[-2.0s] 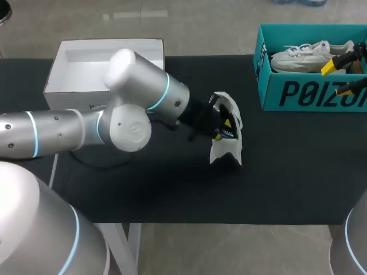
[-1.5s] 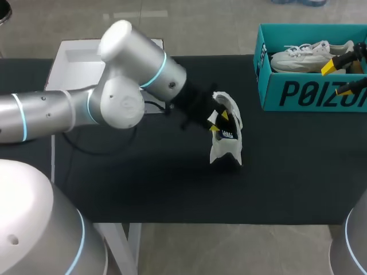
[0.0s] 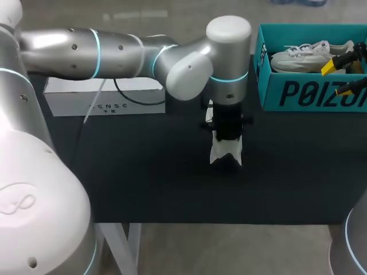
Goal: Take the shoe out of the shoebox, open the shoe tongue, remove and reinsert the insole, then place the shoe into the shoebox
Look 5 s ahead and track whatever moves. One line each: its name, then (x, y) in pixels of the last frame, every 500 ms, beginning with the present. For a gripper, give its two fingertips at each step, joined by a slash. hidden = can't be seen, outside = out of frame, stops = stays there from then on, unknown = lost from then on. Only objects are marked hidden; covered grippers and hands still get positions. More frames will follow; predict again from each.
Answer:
robot's left gripper: (224, 148)/(224, 148) (227, 145)/(227, 145) (224, 125)/(224, 125) (230, 124)/(219, 125) (236, 118)/(209, 120) (235, 107)/(208, 109) (229, 96)/(218, 98) (227, 114)/(227, 114) (227, 112)/(227, 112) (228, 106)/(228, 106) (232, 123)/(232, 123)

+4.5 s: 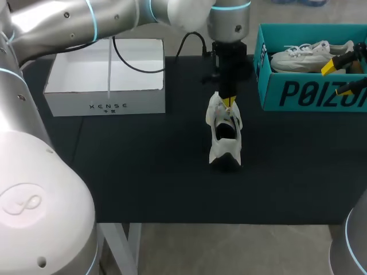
white sneaker with black logo: (224, 131) (224, 131) (224, 131) (224, 131) (224, 131) (224, 131) (224, 131) (224, 131) (224, 131) (224, 132) (216, 105)
robot's left gripper: (228, 106)/(228, 106) (232, 123)/(232, 123) (239, 132)/(239, 132) (235, 131)/(235, 131) (236, 134)/(236, 134) (239, 143)/(239, 143) (230, 134)/(230, 136) (226, 137)/(226, 154) (226, 146)/(226, 167) (222, 158)/(224, 168) (225, 141)/(225, 144)

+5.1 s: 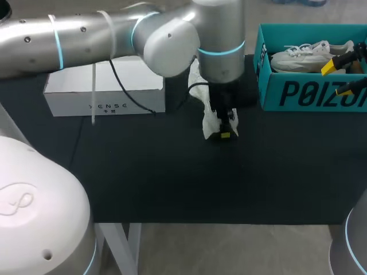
white sneaker with black logo: (214, 100) (221, 87) (221, 91) (216, 94) (200, 72) (191, 67) (175, 60) (160, 62) (148, 62) (124, 66) (108, 62)
black insole: hidden (221, 87) (220, 91) (216, 94) (199, 74) (190, 69) (173, 63) (158, 65) (146, 66) (122, 69) (107, 66)
robot's left gripper: (225, 135)/(225, 138) (221, 114)/(221, 117) (208, 115)/(206, 117) (195, 112)/(192, 113) (172, 90)/(168, 91) (168, 88)/(165, 89) (122, 70)/(117, 70) (117, 70)/(112, 70) (93, 63)/(89, 62) (84, 60)/(80, 59) (65, 52)/(62, 50)

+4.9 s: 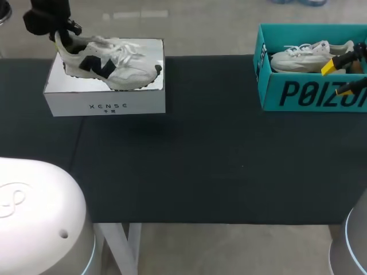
white sneaker with black logo: (108, 62) (108, 61) (108, 58) (107, 67) (106, 76) (106, 84) stops
black insole: (107, 66) (106, 65) (106, 62) (105, 71) (105, 80) (104, 89) stops
robot's left gripper: (65, 51)/(61, 50) (63, 55)/(59, 54) (64, 59)/(60, 58) (67, 76)/(63, 75) (71, 77)/(59, 75) (69, 53)/(41, 55) (69, 45)/(42, 50) (70, 43)/(42, 49) (78, 35)/(56, 42) (79, 27)/(68, 33) (74, 22)/(77, 29)
robot's right gripper: (322, 75)/(335, 92) (322, 75)/(335, 92) (322, 75)/(335, 92) (322, 75)/(335, 92) (322, 75)/(335, 92) (322, 74)/(335, 91) (333, 54)/(352, 64) (328, 45)/(349, 54) (334, 41)/(361, 45) (331, 44)/(359, 45) (333, 42)/(360, 41)

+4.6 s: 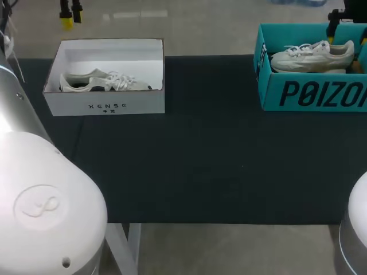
white sneaker: (313, 59) (313, 59) (313, 59) (313, 59) (313, 59) (313, 59) (313, 59) (314, 61) (317, 54) (323, 36) (328, 23)
robot's left gripper: (78, 24)/(69, 30) (73, 22)/(79, 29) (64, 19)/(80, 28) (69, 22)/(88, 33) (69, 23)/(93, 32) (68, 31)/(94, 37) (69, 30)/(96, 36) (65, 26)/(93, 32) (66, 28)/(93, 34) (65, 31)/(91, 36) (66, 31)/(90, 37)
robot's right gripper: (331, 43)/(358, 44) (335, 43)/(361, 42) (337, 46)/(363, 45) (338, 45)/(363, 44) (338, 47)/(363, 46) (337, 49)/(361, 49) (336, 59)/(360, 59) (344, 63)/(353, 63) (352, 58)/(356, 58) (360, 45)/(364, 45) outside

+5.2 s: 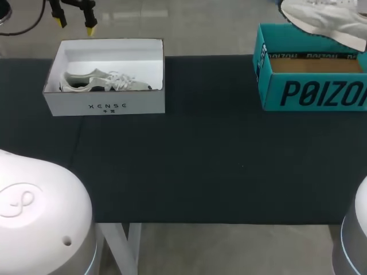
white sneaker: (329, 20) (319, 36) (310, 52) (297, 69) (278, 89) (254, 107) (230, 125) (222, 133) (218, 139) stops
robot's left gripper: (66, 28)/(91, 35) (73, 28)/(97, 37) (81, 30)/(104, 39) (79, 33)/(102, 42) (78, 36)/(102, 45) (76, 39)/(100, 49) (76, 40)/(99, 51) (67, 32)/(92, 42) (63, 32)/(90, 42) (65, 31)/(91, 40) (65, 30)/(92, 38)
robot's right gripper: outside (363, 54)/outside (351, 66)/(356, 66) (352, 66)/(357, 67) (326, 89)/(331, 89) (304, 111)/(309, 112) (282, 117)/(286, 118) (271, 132)/(275, 132) (264, 134)/(269, 134) (253, 119)/(271, 123) (256, 104)/(289, 105)

